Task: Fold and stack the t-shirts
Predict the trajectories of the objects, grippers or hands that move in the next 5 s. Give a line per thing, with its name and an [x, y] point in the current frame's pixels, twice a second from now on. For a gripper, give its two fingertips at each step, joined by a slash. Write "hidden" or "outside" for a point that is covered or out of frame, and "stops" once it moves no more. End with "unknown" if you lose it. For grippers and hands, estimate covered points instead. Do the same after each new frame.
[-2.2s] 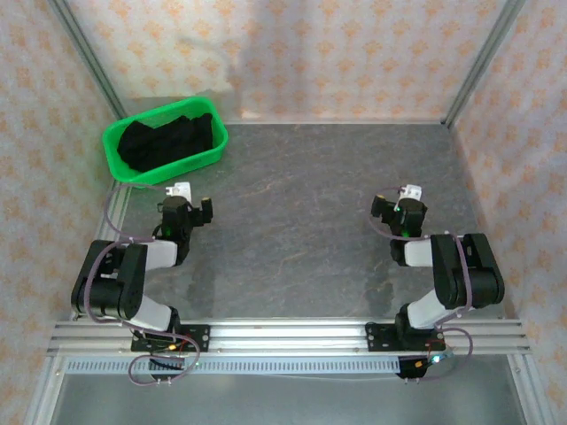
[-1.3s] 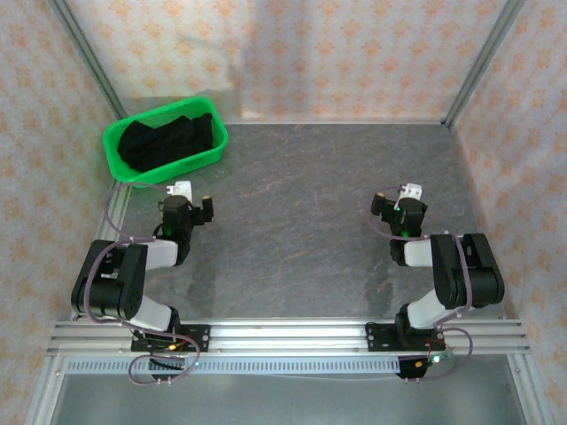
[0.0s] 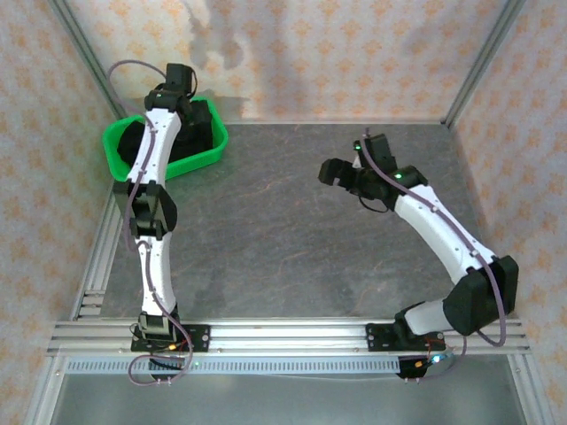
black t-shirt: [166, 142] [166, 142] [166, 142] [172, 124] [186, 102] [217, 106] [238, 135] [253, 168] [251, 164] stops
robot's left gripper: [176, 120]/[200, 115] [184, 139]/[198, 136] [184, 129]/[186, 128] [189, 119]/[189, 119] [183, 33]/[184, 33] outside outside [222, 29]/[222, 29] [228, 33]/[228, 33] [225, 37]/[225, 37] [225, 40]/[226, 40]
robot's right gripper: [326, 174]/[353, 183] [302, 185]/[329, 193] [298, 183]/[324, 191] [288, 171]/[314, 179] [274, 142]/[299, 149] [293, 113]/[317, 120] [271, 129]/[287, 130] [279, 138]/[296, 138] [266, 130]/[284, 127] [278, 112]/[293, 110] [270, 110]/[279, 108]

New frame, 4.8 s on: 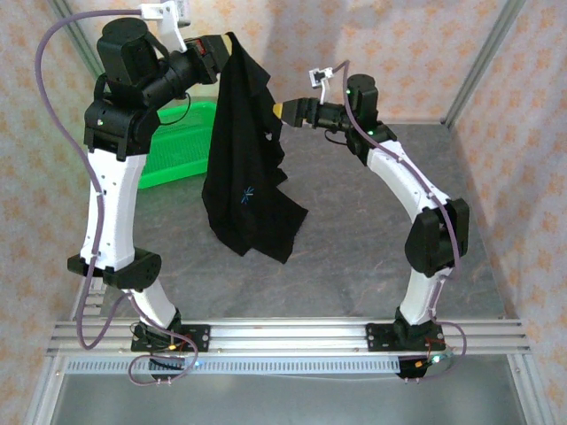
black t-shirt: [248, 160] [248, 161] [253, 168] [273, 211] [287, 217] [286, 216] [285, 216] [273, 204] [312, 106] [288, 148] [296, 199]
robot's left gripper: [225, 40]/[226, 40] [226, 40]/[226, 40] [243, 48]/[245, 48] [258, 158]/[277, 155] [265, 141]/[286, 139] [264, 174]/[279, 175] [265, 175]/[275, 177] [261, 140]/[261, 140] [183, 30]/[183, 30] [182, 93]/[182, 93] [196, 223]/[196, 223]
robot's right gripper: [274, 109]/[286, 107] [261, 125]/[268, 123] [292, 122]/[292, 122] [360, 194]/[360, 194] [378, 236]/[378, 236] [376, 242]/[376, 242] [370, 237]/[370, 237] [362, 177]/[362, 177] [402, 56]/[402, 56] [409, 124]/[409, 124] [401, 226]/[401, 226]

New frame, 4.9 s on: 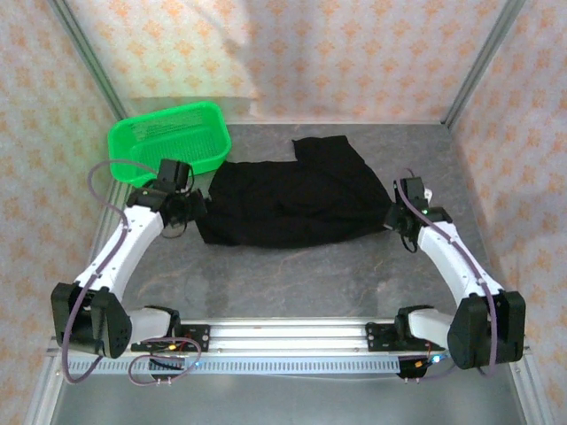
robot's left gripper: [197, 210]/[197, 209] [188, 230]/[206, 220] [252, 195]/[270, 189] [288, 199]/[303, 196] [273, 191]/[291, 186] [232, 205]/[248, 198] [224, 221]/[240, 213] stops
robot's right gripper: [402, 221]/[402, 221] [401, 233]/[401, 233] [401, 239]/[402, 240] [391, 239]/[408, 251] [354, 189]/[376, 203] [338, 193]/[352, 201] [333, 196]/[335, 197] [343, 204]/[351, 208] [322, 197]/[335, 203] [323, 206]/[323, 206] [334, 201]/[334, 201]

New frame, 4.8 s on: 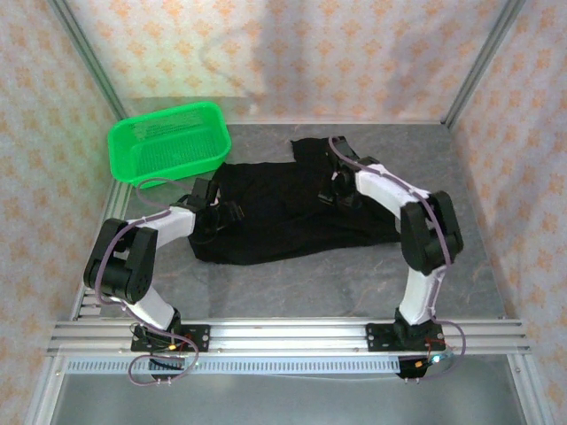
robot's left gripper: [224, 223]/[238, 216] [224, 223]/[238, 216] [224, 223]/[238, 215] [221, 221]/[236, 213] [216, 214]/[233, 208] [209, 219]/[227, 213] [208, 222]/[226, 216] [207, 224]/[226, 218] [206, 225]/[224, 218] [191, 231]/[213, 222] [193, 234]/[211, 224]
robot's right gripper: [326, 200]/[326, 200] [347, 243]/[347, 243] [352, 262]/[367, 269] [360, 227]/[376, 239] [361, 222]/[375, 231] [360, 225]/[370, 230] [362, 232]/[372, 236] [360, 233]/[373, 239] [362, 235]/[374, 240] [367, 234]/[367, 234] [369, 213]/[369, 213]

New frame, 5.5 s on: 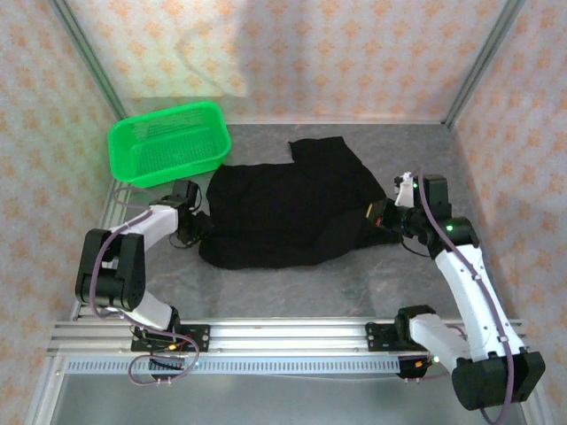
robot's left gripper: [204, 235]/[207, 233] [204, 152]/[205, 152] [195, 237]/[205, 232] [192, 229]/[210, 218] [223, 213]/[239, 210] [230, 225]/[242, 226] [227, 211]/[227, 212] [218, 201]/[220, 201] [207, 202]/[218, 202] [210, 238]/[228, 234] [215, 295]/[233, 289]
robot's right gripper: [370, 212]/[370, 212] [380, 151]/[380, 151] [396, 217]/[396, 217] [408, 239]/[408, 239] [413, 246]/[413, 246] [413, 246]/[413, 246] [415, 232]/[415, 232] [432, 224]/[432, 224] [440, 228]/[440, 228] [432, 232]/[432, 232] [425, 229]/[425, 229]

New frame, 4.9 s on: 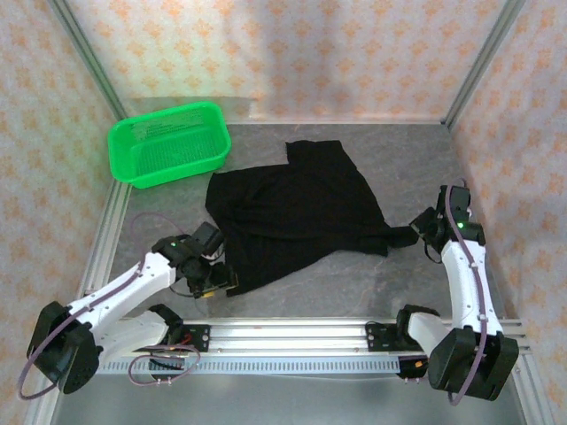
black t-shirt: [299, 216] [299, 216] [308, 206] [321, 193] [333, 181] [323, 151] [313, 121] [303, 91] [305, 118] [298, 190] [292, 213]
robot's left gripper: [213, 291]/[232, 285] [221, 295]/[239, 290] [229, 292]/[238, 290] [236, 258]/[236, 258] [201, 135]/[201, 135] [176, 72]/[176, 72] [216, 51]/[216, 51] [170, 12]/[170, 12] [171, 70]/[171, 70] [183, 211]/[183, 211] [169, 255]/[170, 255]
robot's right gripper: [426, 229]/[426, 229] [422, 229]/[422, 229] [418, 226]/[418, 226] [416, 215]/[416, 215] [453, 124]/[453, 124] [496, 73]/[496, 73] [457, 47]/[457, 47] [481, 13]/[481, 13] [469, 87]/[469, 87] [438, 224]/[438, 224] [433, 258]/[433, 258]

